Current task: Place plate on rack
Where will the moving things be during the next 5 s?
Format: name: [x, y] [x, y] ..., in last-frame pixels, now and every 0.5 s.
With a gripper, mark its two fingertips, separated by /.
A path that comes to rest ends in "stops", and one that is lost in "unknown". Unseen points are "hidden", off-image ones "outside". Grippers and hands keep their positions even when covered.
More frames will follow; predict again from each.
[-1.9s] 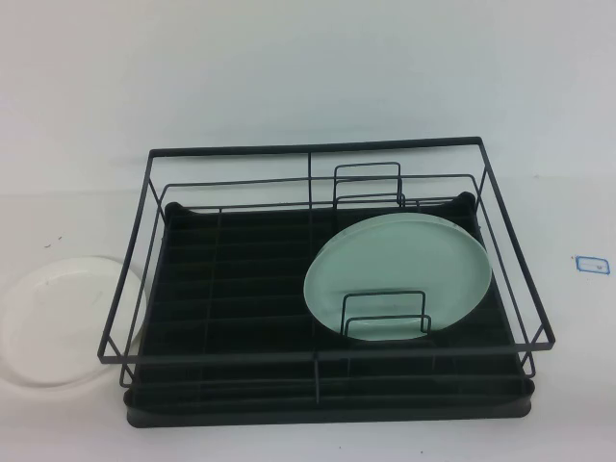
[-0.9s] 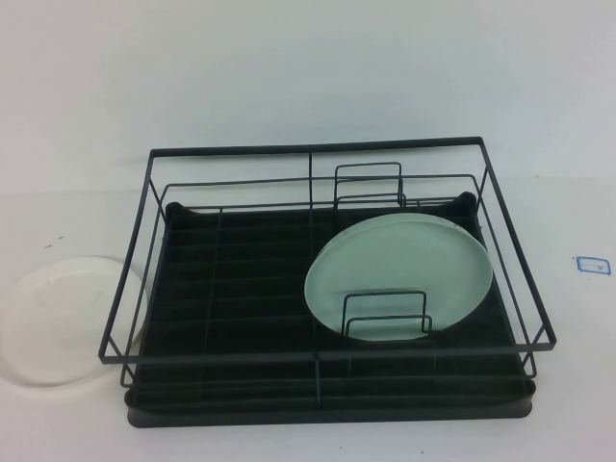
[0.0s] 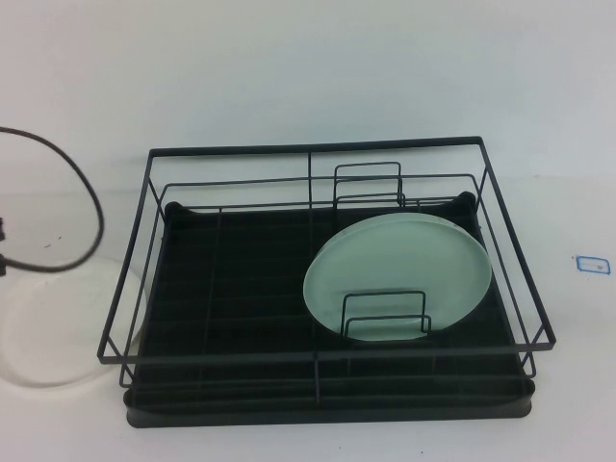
white plate: [70, 321] [70, 321] [70, 321] [70, 321] [69, 323] [27, 226] [87, 62] [377, 102] [553, 131] [540, 119] [533, 119]
robot's left gripper: outside/[5, 222] outside outside outside/[1, 283] [0, 312]/[0, 312] outside outside outside [483, 5]/[483, 5] outside outside

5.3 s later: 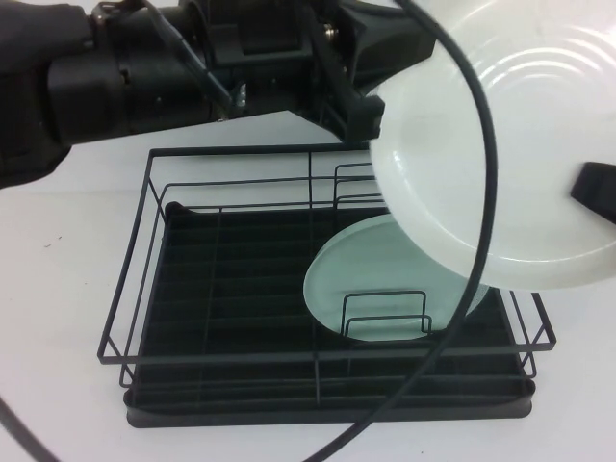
white plate: [533, 131] [585, 49] [585, 30] [506, 103] [428, 177] [394, 228] [388, 256] [383, 264] [384, 282] [385, 299] [386, 311]
robot's right gripper: [579, 178]/[585, 178] outside outside [565, 14]/outside [425, 153]/[430, 130] [438, 225]/[438, 204] [416, 232]/[417, 212] [409, 242]/[409, 223] [402, 267]/[402, 249] [407, 277]/[407, 260] [404, 287]/[405, 270]

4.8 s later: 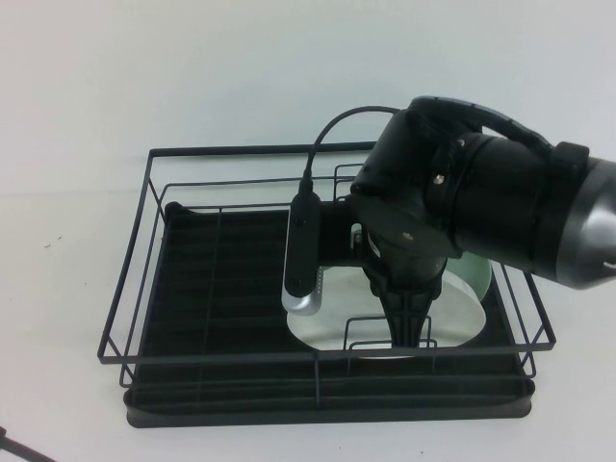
robot's right gripper: [404, 287]/[405, 270] [407, 294]/[410, 266] [436, 272]/[448, 236] [448, 255]/[465, 219] [558, 161]/[601, 117] outside [544, 111]/[590, 69] [518, 167]/[558, 131] outside outside outside

